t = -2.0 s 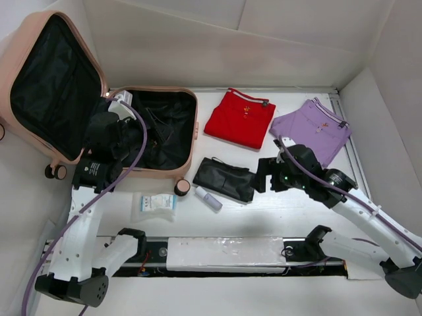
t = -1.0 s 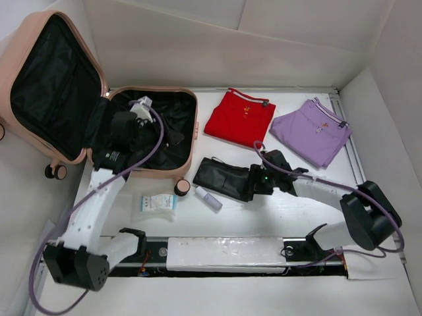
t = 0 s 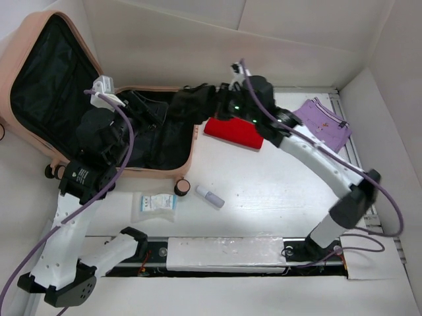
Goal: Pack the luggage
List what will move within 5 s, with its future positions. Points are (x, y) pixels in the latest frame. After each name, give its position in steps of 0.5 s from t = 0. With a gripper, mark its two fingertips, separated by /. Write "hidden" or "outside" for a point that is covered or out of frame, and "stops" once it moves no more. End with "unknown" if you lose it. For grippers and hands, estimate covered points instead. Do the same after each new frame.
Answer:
black pouch: (193, 104) (160, 127) (166, 135) stops
white and blue plastic packet: (154, 206) (154, 206) (154, 206) (154, 206) (155, 197) (139, 139) (127, 134) hidden (127, 134) (127, 134) hidden
small lavender bottle: (210, 196) (210, 196) (210, 196) (210, 196) (210, 196) (210, 196) (210, 196) (210, 196) (204, 183) (173, 128) (158, 140)
robot's left gripper: (152, 111)/(166, 104) (142, 112)/(157, 104) (157, 116)/(173, 108) (157, 111)/(172, 105) (155, 115)/(170, 109) (149, 126)/(163, 119) (146, 136)/(162, 128) (156, 131)/(173, 124) (154, 105)/(171, 98) (164, 115)/(180, 108) (169, 125)/(176, 121)
robot's right gripper: (200, 108)/(200, 108) (175, 141)/(189, 142) (172, 203)/(188, 196) (164, 212)/(178, 207) (170, 210)/(170, 210) (149, 141)/(164, 138) (205, 194)/(221, 186) (203, 202)/(211, 197) (204, 180)/(210, 177) (168, 122)/(173, 122) (173, 116)/(184, 117)

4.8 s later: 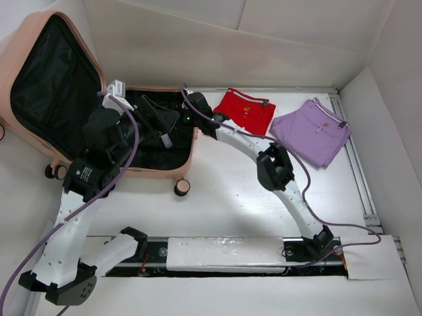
small lavender bottle: (163, 136) (149, 148) (146, 151) (146, 151) (146, 151) (146, 151) (146, 151) hidden hidden (146, 151) (146, 151)
folded red garment: (241, 119) (241, 119) (241, 119) (241, 119) (241, 119) (241, 119) (242, 115) (234, 111) (197, 117) (152, 126) (148, 128)
robot's left gripper: (162, 121)/(179, 113) (182, 91)/(184, 90) (242, 133)/(244, 133) (239, 148)/(249, 142) (235, 149)/(242, 138) (235, 145)/(240, 135) (231, 134)/(232, 132) (226, 114)/(228, 113) (138, 113)/(139, 112) (116, 127)/(122, 119) (205, 87)/(219, 82)
robot's right gripper: (163, 127)/(174, 128) (238, 99)/(243, 99) (289, 136)/(291, 136) (289, 162)/(297, 163) (282, 176)/(289, 176) (282, 182)/(290, 180) (285, 181)/(289, 180) (286, 166)/(290, 164) (277, 159)/(281, 158) (272, 153)/(284, 151) (281, 127)/(296, 128)

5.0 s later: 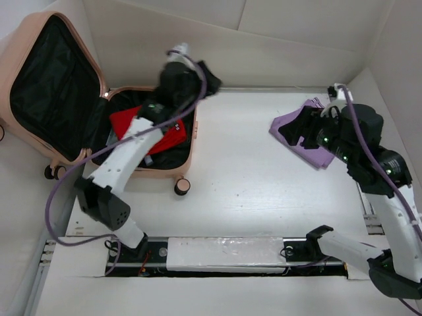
folded purple garment: (312, 132) (312, 132) (312, 132) (311, 133) (294, 141) (286, 146) (285, 143) (238, 123) (158, 108) (143, 122) (137, 131)
robot's left gripper: (206, 87)/(220, 82) (282, 162)/(294, 161) (294, 157)/(303, 152) (297, 154)/(298, 152) (267, 158)/(268, 157) (253, 163)/(264, 157) (266, 153)/(268, 152) (232, 110)/(233, 109) (128, 112)/(129, 110) (109, 125)/(110, 124) (104, 148)/(110, 132)
robot's right gripper: (281, 127)/(296, 128) (303, 128)/(318, 130) (292, 143)/(307, 144) (290, 150)/(302, 149) (288, 157)/(300, 155) (283, 156)/(295, 155) (285, 155)/(297, 154) (287, 154)/(300, 153) (284, 159)/(296, 157) (279, 165)/(291, 162) (275, 177)/(285, 172)

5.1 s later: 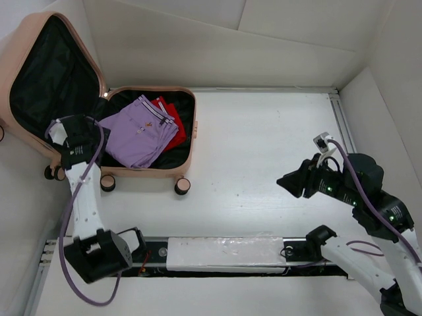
pink hard-shell suitcase: (96, 107) (96, 107) (96, 107) (96, 107) (96, 107) (96, 107) (130, 111) (141, 124) (142, 126) (142, 126) (172, 125)
robot's left gripper: (99, 150)/(105, 133) (43, 160)/(48, 136) (26, 154)/(34, 135) (43, 131)/(52, 118) (40, 144)/(49, 124) (31, 138)/(33, 134) (138, 129)/(143, 126) (205, 168)/(221, 170) (135, 96)/(152, 81) (88, 114)/(96, 98) (93, 119)/(94, 118)
robot's right gripper: (277, 179)/(282, 176) (269, 194)/(276, 187) (263, 201)/(271, 189) (260, 199)/(268, 188) (259, 197)/(268, 186) (259, 196)/(268, 186) (253, 191)/(262, 183) (251, 184)/(258, 180) (250, 175)/(251, 175) (225, 152)/(237, 149) (206, 129)/(221, 128)

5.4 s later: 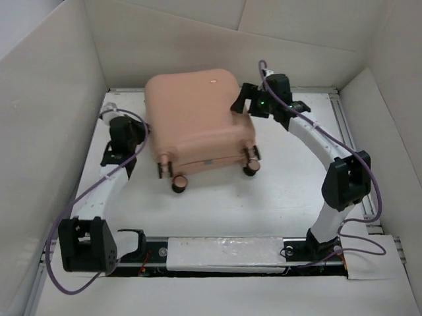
pink hard-shell suitcase: (199, 124) (225, 124) (232, 125) (233, 127) (234, 135) (236, 150) (238, 164) (232, 154) (228, 135) (227, 129) (227, 129)
robot's left gripper: (149, 128)/(150, 127) (160, 127)/(175, 113) (164, 91)/(174, 77) (180, 91)/(185, 77) (183, 122)/(188, 110) (174, 145)/(184, 135) (175, 145)/(185, 136) (164, 146)/(174, 137) (164, 151)/(175, 143) (163, 141)/(165, 138) (166, 162)/(167, 161)
robot's right gripper: (230, 108)/(247, 111) (272, 100)/(292, 103) (309, 136)/(309, 136) (299, 120)/(313, 130) (262, 99)/(272, 104) (245, 95)/(259, 99) (310, 172)/(310, 172) (277, 143)/(277, 143) (244, 88)/(253, 92) (253, 168)/(253, 168) (221, 197)/(228, 193)

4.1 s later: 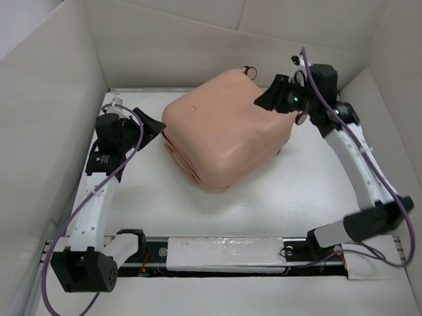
pink hard-shell suitcase: (227, 129) (227, 129) (227, 129) (227, 129) (227, 129) (228, 128) (234, 127) (233, 131) (238, 133) (234, 137) (234, 137)
robot's left gripper: (154, 135)/(165, 125) (160, 142)/(161, 141) (169, 164)/(171, 163) (170, 175)/(176, 170) (176, 170)/(181, 165) (182, 168)/(186, 165) (192, 167)/(195, 165) (192, 172)/(195, 170) (197, 177)/(200, 175) (193, 184)/(197, 182) (195, 185)/(202, 183)
robot's right gripper: (255, 102)/(263, 103) (240, 193)/(240, 193) (222, 192)/(228, 188) (226, 199)/(236, 194) (220, 192)/(230, 187) (225, 187)/(233, 184) (229, 189)/(233, 187) (226, 201)/(226, 201) (179, 213)/(179, 213) (222, 215)/(231, 210) (230, 204)/(239, 200)

